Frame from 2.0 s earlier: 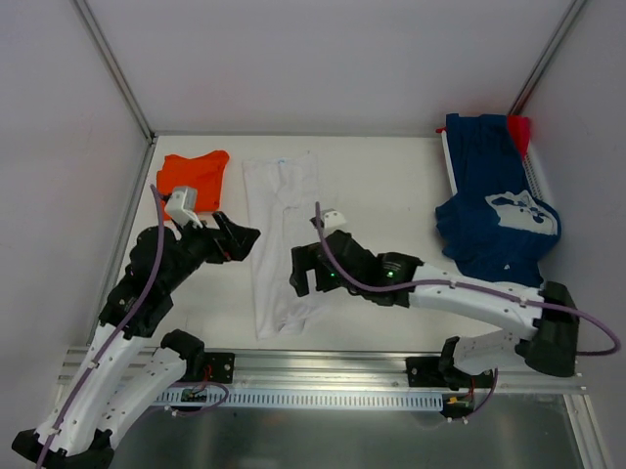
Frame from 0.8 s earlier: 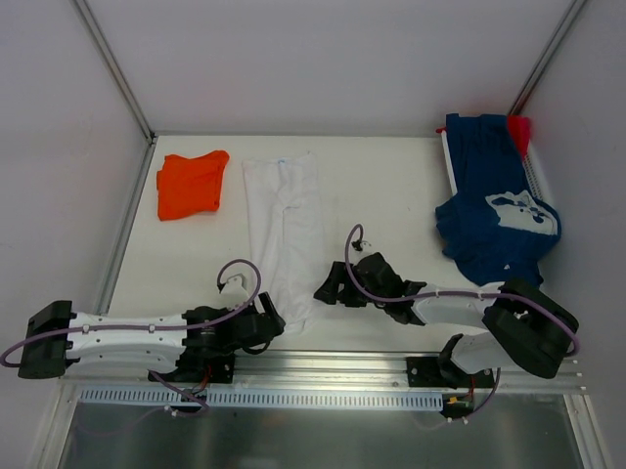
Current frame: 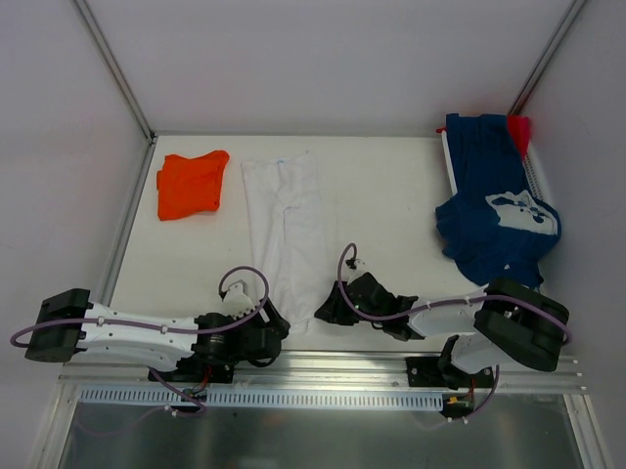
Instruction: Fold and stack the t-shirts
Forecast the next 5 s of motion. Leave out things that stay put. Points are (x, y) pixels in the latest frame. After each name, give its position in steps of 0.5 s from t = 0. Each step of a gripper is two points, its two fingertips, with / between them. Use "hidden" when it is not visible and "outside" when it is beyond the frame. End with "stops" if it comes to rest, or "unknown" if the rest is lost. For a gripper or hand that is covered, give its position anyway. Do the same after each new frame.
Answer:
white t-shirt: (287, 244) (287, 244) (287, 244) (285, 244) (284, 244) (285, 245) (285, 242) (284, 233) (284, 229) (284, 225) (282, 234)
robot's left gripper: (261, 336)/(285, 326) (245, 336)/(274, 327) (231, 340)/(257, 332) (233, 335)/(252, 330) (247, 329)/(250, 329) (262, 326)/(262, 325) (270, 307)/(271, 307) (253, 293)/(253, 293) (254, 277)/(254, 277) (300, 278)/(301, 278) (279, 251)/(279, 252)
robot's right gripper: (316, 314)/(322, 315) (309, 313)/(315, 314) (311, 315)/(311, 315) (305, 315)/(305, 315) (304, 316)/(304, 316) (303, 318)/(303, 318) (312, 307)/(312, 307) (310, 290)/(310, 290) (305, 266)/(305, 266) (306, 262)/(306, 262) (311, 257)/(311, 257)

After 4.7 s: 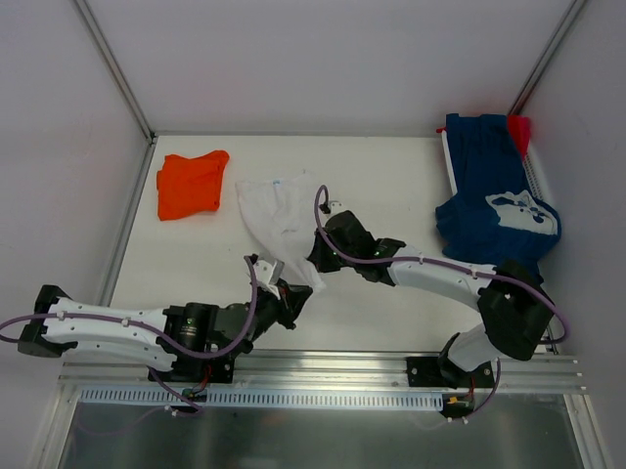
white t-shirt: (283, 227) (282, 237) (282, 241) (281, 241) (281, 240) (282, 239) (282, 239) (282, 239) (282, 239) (283, 236) (292, 212)
robot's left gripper: (310, 286)/(311, 287) (263, 247)/(264, 247) (262, 254)/(263, 254) (258, 244)/(259, 244) (256, 239)/(256, 239) (245, 239)/(277, 235) (236, 212)/(270, 211) (225, 236)/(258, 235) (224, 247)/(257, 246) (224, 250)/(256, 250) (225, 252)/(257, 250)
robot's right gripper: (308, 262)/(308, 262) (312, 256)/(312, 256) (323, 254)/(323, 254) (298, 239)/(298, 239) (300, 236)/(300, 236) (295, 236)/(323, 234) (293, 233)/(323, 228) (272, 241)/(272, 241) (265, 254)/(265, 254) (273, 256)/(273, 256) (275, 218)/(275, 218)

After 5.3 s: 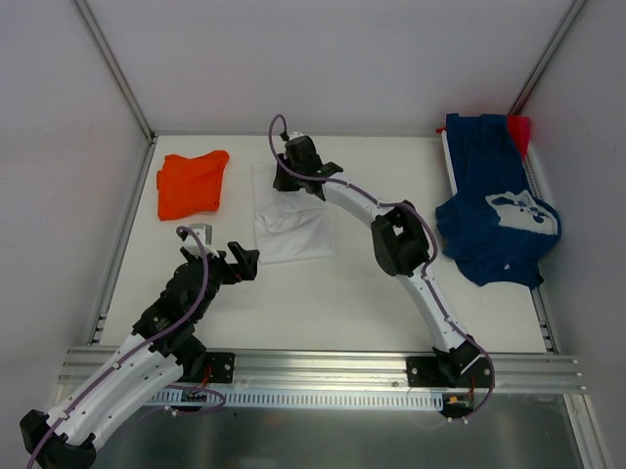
robot's right gripper: (276, 186)/(278, 186) (295, 164)/(320, 161) (294, 210)/(294, 210) (293, 233)/(306, 231) (292, 223)/(304, 221) (301, 215)/(311, 214) (303, 219)/(305, 219) (304, 218)/(304, 218) (294, 186)/(294, 186) (310, 195)/(310, 195) (310, 184)/(340, 187)

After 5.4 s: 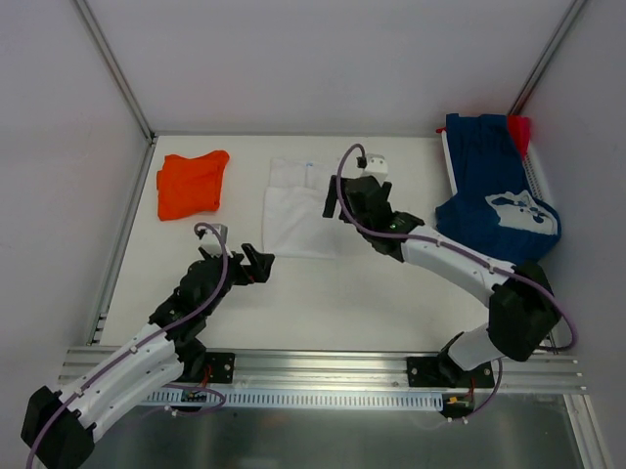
white t-shirt: (303, 208) (303, 208) (303, 208) (303, 209) (301, 219) (297, 236) (293, 254) (289, 244) (285, 222) (276, 208) (264, 203)
robot's left gripper: (243, 254)/(272, 254) (266, 253)/(288, 250) (259, 254)/(279, 246) (268, 247)/(279, 241) (276, 249)/(276, 248) (269, 259)/(270, 258) (261, 264)/(261, 263) (255, 248)/(256, 248) (255, 223)/(256, 222) (237, 192)/(238, 192) (213, 215)/(233, 196)
robot's right gripper: (329, 200)/(362, 203) (328, 248)/(355, 254) (321, 246)/(345, 255) (313, 235)/(334, 246) (330, 256)/(330, 256) (333, 275)/(333, 275) (337, 268)/(337, 268) (325, 239)/(325, 239) (313, 206)/(313, 206) (289, 168)/(289, 168) (267, 169)/(288, 177)

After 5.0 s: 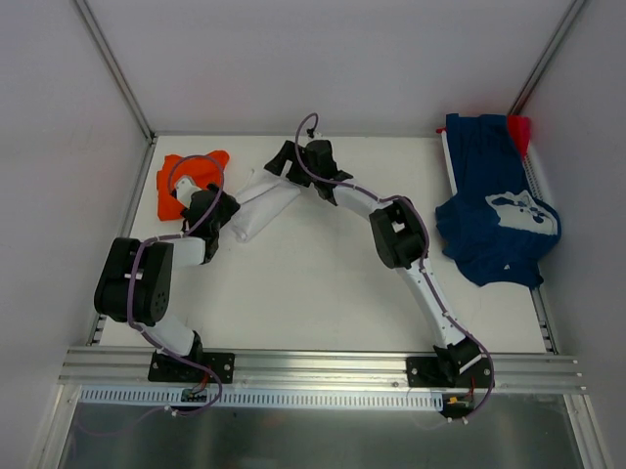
white t-shirt: (264, 203) (259, 204) (259, 207) (263, 211) (267, 215) (287, 226) (304, 235) (316, 241) (316, 241) (323, 246) (328, 251)
robot's left gripper: (216, 212)/(231, 198) (204, 207)/(226, 186) (196, 213)/(220, 194) (193, 233)/(218, 217) (197, 243)/(222, 227) (202, 245)/(226, 229) (234, 223)/(260, 214) (270, 233)/(290, 224) (283, 233)/(302, 226) (308, 236)/(316, 234) (316, 242)/(317, 241)
robot's right gripper: (267, 168)/(287, 175) (288, 193)/(311, 198) (280, 167)/(280, 167) (242, 215)/(242, 215) (258, 231)/(258, 231) (310, 259)/(310, 259) (287, 235)/(316, 228) (359, 272)/(385, 266) (367, 276)/(396, 272) (373, 275)/(400, 273) (385, 278)/(410, 277)

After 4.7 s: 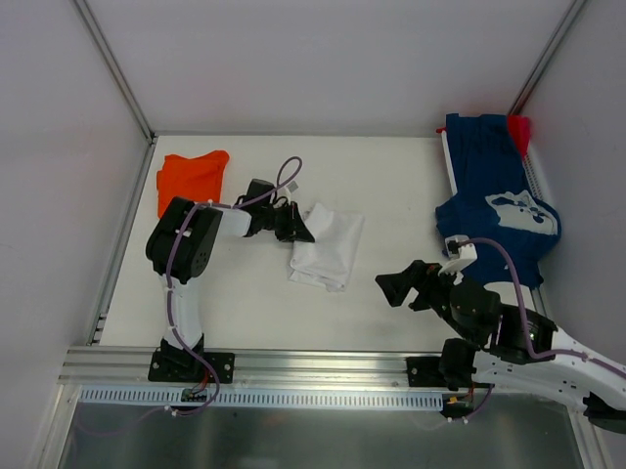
white t-shirt: (328, 248) (327, 251) (303, 236) (284, 224) (243, 189) (201, 175) (192, 182) (186, 186) stops
robot's left gripper: (313, 241)/(314, 241) (314, 242)/(315, 242) (295, 224)/(296, 224) (276, 211)/(277, 211) (249, 160)/(250, 160) (202, 171)/(203, 170) (183, 174)/(184, 174) (153, 192)/(180, 183) (142, 195)/(167, 180) (132, 203)/(157, 185) (139, 201)/(163, 180)
robot's right gripper: (379, 276)/(405, 274) (384, 279)/(410, 277) (383, 280)/(410, 278) (387, 280)/(412, 277) (393, 282)/(419, 278) (401, 288)/(427, 283) (407, 292)/(434, 288) (407, 293)/(435, 289) (405, 294)/(433, 291) (399, 296)/(427, 293) (398, 297)/(425, 294)

